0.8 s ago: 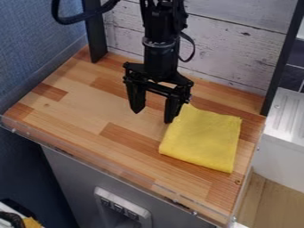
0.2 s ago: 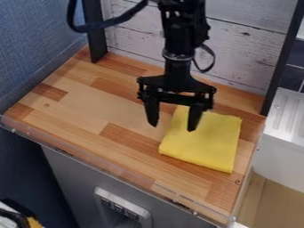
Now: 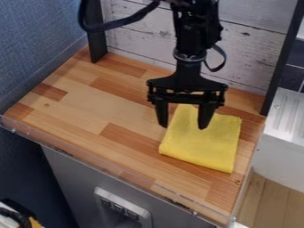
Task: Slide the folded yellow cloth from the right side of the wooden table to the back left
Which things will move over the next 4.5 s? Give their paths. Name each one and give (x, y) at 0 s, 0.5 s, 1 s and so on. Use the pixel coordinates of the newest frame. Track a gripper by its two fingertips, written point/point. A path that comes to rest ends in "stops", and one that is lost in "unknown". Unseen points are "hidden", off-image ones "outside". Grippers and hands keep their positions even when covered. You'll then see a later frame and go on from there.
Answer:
folded yellow cloth: (201, 138) (201, 138) (201, 138) (201, 138) (201, 138) (201, 137) (192, 127) (165, 104) (143, 88) (124, 80)
black robot gripper: (164, 127)/(202, 129) (180, 125)/(216, 122) (193, 125)/(222, 120) (201, 129)/(216, 126) (205, 135)/(212, 134) (202, 142)/(209, 141) (188, 135)/(195, 134) (156, 111)/(161, 111) (132, 94)/(137, 95) (113, 85)/(118, 86)

